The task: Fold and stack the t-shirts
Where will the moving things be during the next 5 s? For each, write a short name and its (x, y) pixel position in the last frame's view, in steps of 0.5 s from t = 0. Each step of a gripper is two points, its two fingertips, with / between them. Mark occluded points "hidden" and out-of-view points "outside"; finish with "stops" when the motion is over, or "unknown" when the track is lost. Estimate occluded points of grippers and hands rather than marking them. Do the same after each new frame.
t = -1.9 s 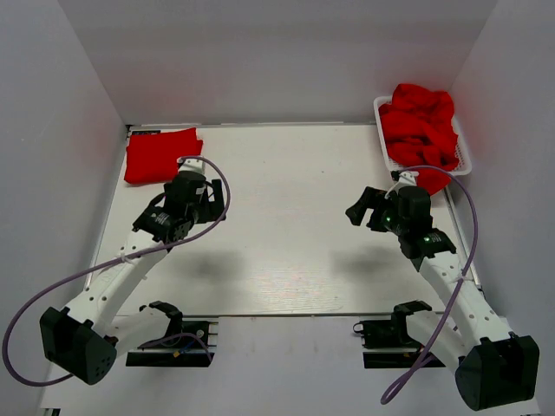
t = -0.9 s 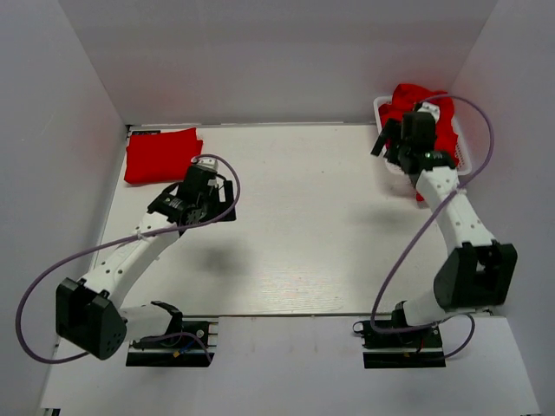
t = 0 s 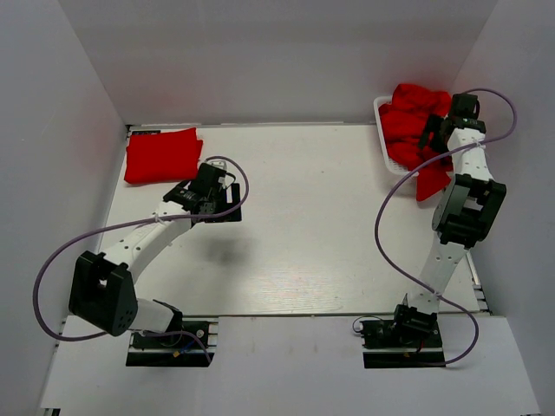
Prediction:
red t-shirt with white label: (421, 123) (421, 123) (422, 121) (427, 112) (429, 97) (385, 106) (325, 154) (295, 207) (295, 212) stops
robot's left gripper: (209, 217)/(237, 217) (210, 217)/(237, 216) (209, 217)/(237, 216) (209, 215)/(237, 214) (209, 213)/(237, 212) (209, 212)/(237, 211) (196, 212)/(225, 210) (194, 216)/(223, 212) (200, 224)/(229, 223) (230, 238)/(256, 246) (252, 236)/(276, 245)
robot's right gripper: (423, 149)/(448, 156) (432, 156)/(432, 156) (436, 143)/(436, 143) (468, 85)/(468, 85) (486, 9)/(486, 9) outside (347, 36)/(347, 36) (310, 197)/(324, 196) (327, 192)/(349, 190) (341, 211)/(365, 212) (334, 226)/(356, 227)

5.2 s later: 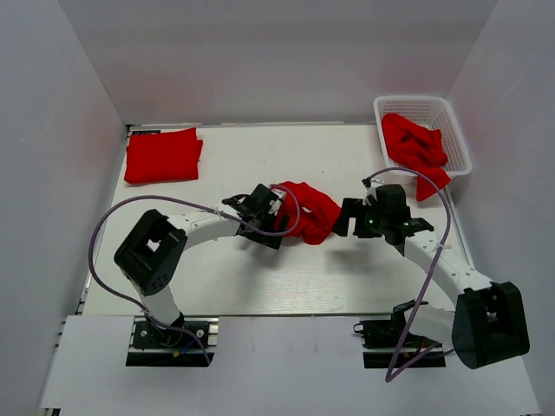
red t-shirt with white label: (298, 213) (299, 212) (300, 182) (301, 101) (310, 113) (292, 204) (290, 218) (290, 218) (291, 211) (294, 199) (297, 193)
robot's left gripper: (255, 237)/(278, 246) (261, 232)/(272, 237) (262, 207)/(262, 207) (249, 58)/(249, 58) (223, 86)/(223, 86) (199, 244)/(228, 243) (198, 225)/(227, 220) (210, 251)/(237, 246) (215, 236)/(240, 228) (219, 179)/(242, 174) (233, 150)/(255, 151)
robot's right gripper: (333, 228)/(355, 228) (326, 225)/(347, 226) (327, 202)/(327, 202) (367, 39)/(367, 39) (372, 93)/(372, 93) (329, 267)/(348, 263) (331, 219)/(355, 220) (319, 185)/(342, 184) (322, 197)/(345, 197) (328, 225)/(351, 227) (305, 246)/(327, 245)

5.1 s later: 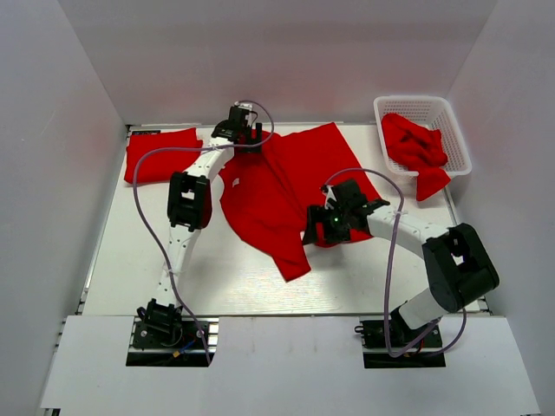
red t-shirt with white label: (297, 192) (297, 192) (297, 192) (293, 192) (282, 191) (283, 192) (285, 192) (286, 197) (286, 202) stops
robot's left gripper: (233, 147)/(255, 149) (231, 143)/(254, 143) (233, 216)/(257, 214) (209, 215)/(234, 211) (186, 211)/(212, 208) (214, 207)/(238, 203) (246, 244)/(269, 242) (218, 259)/(245, 254) (203, 247)/(231, 242) (229, 204)/(254, 202) (226, 176)/(251, 172)
robot's right gripper: (303, 243)/(324, 242) (315, 220)/(341, 220) (335, 213)/(361, 216) (341, 218)/(366, 224) (343, 217)/(367, 223) (344, 219)/(368, 225) (345, 220)/(369, 227) (356, 219)/(380, 228) (357, 224)/(381, 230) (354, 221)/(379, 226) (339, 175)/(363, 178)

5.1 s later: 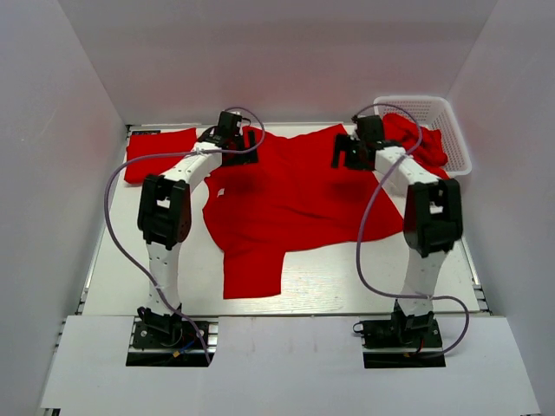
red t-shirt with white label: (287, 203) (287, 203) (287, 200) (290, 190) stops
robot's left gripper: (230, 165)/(254, 162) (228, 158)/(250, 155) (224, 153)/(245, 149) (231, 142)/(251, 140) (220, 134)/(243, 134) (210, 242)/(236, 239) (207, 289)/(233, 282) (204, 289)/(232, 285) (225, 283)/(235, 282) (232, 281)/(232, 281) (225, 281)/(225, 281)
robot's right gripper: (332, 166)/(355, 168) (308, 153)/(329, 154) (322, 147)/(342, 154) (334, 147)/(355, 153) (313, 145)/(338, 143) (358, 226)/(384, 233) (370, 243)/(396, 254) (370, 235)/(396, 248) (372, 235)/(397, 248) (378, 237)/(403, 250) (377, 230)/(401, 243)

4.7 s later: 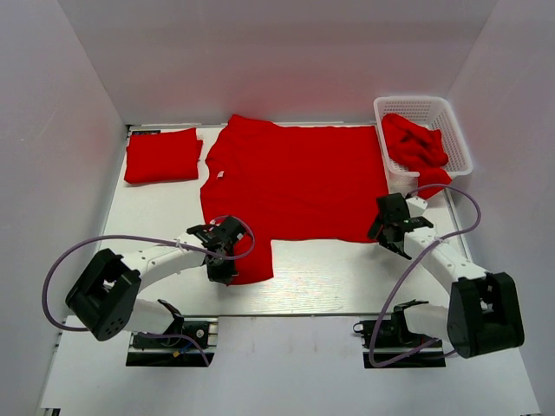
red t-shirt with white label: (290, 190) (290, 190) (290, 190) (290, 191) (287, 209) (291, 204) (294, 196) (296, 185) stops
robot's left gripper: (227, 281)/(227, 281) (223, 281)/(223, 281) (218, 282)/(218, 282) (218, 282)/(218, 282) (213, 304)/(213, 304) (235, 264)/(235, 264) (230, 207)/(230, 207) (226, 168)/(226, 168) (221, 159)/(221, 159) (219, 161)/(219, 161) (224, 158)/(224, 158)
robot's right gripper: (378, 237)/(403, 250) (378, 226)/(402, 239) (382, 234)/(401, 246) (390, 236)/(390, 236) (387, 264)/(387, 264) (389, 256)/(389, 256) (393, 234)/(393, 234) (392, 227)/(392, 227) (391, 216)/(391, 216) (390, 205)/(390, 205) (389, 202)/(389, 202)

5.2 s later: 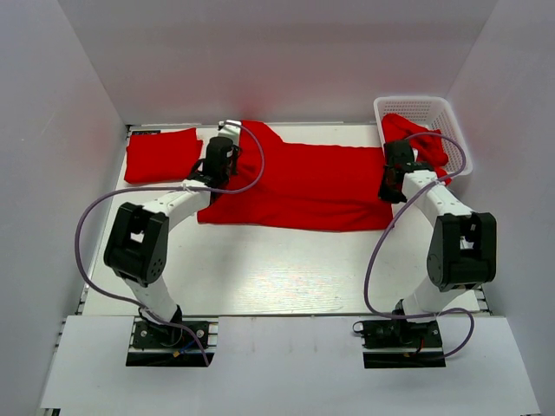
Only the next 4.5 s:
red t-shirt with white label: (296, 183) (296, 183) (296, 183) (296, 184) (295, 192) (289, 219) (286, 229) stops
robot's left gripper: (226, 158)/(226, 158) (210, 150)/(236, 153) (206, 161)/(233, 163) (214, 200)/(239, 198) (209, 225)/(233, 218) (197, 271)/(220, 257) (199, 220)/(226, 213) (215, 221)/(237, 220) (225, 224)/(228, 224) (236, 217)/(236, 217)
robot's right gripper: (389, 201)/(389, 201) (385, 195)/(392, 197) (372, 192)/(398, 199) (349, 205)/(374, 210) (355, 214)/(378, 224) (361, 240)/(383, 253) (365, 235)/(390, 244) stops

